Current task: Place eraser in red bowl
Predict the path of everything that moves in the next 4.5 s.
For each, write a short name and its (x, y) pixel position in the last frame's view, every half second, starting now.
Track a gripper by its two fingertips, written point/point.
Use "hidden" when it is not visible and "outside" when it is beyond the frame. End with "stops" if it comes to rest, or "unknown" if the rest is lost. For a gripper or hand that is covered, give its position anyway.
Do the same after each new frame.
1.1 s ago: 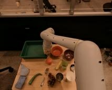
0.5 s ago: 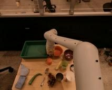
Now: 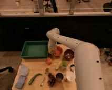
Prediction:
small dark eraser: (52, 55) (54, 54) (56, 55) stops
robot's right gripper: (52, 53)/(51, 53) (54, 53)/(53, 53) (56, 54)/(55, 54) (56, 55)/(55, 55) (56, 54)/(55, 55) (56, 55)/(55, 55) (56, 55)/(55, 55) (58, 55)/(53, 55) (60, 54)/(50, 55) (60, 54)/(50, 55)

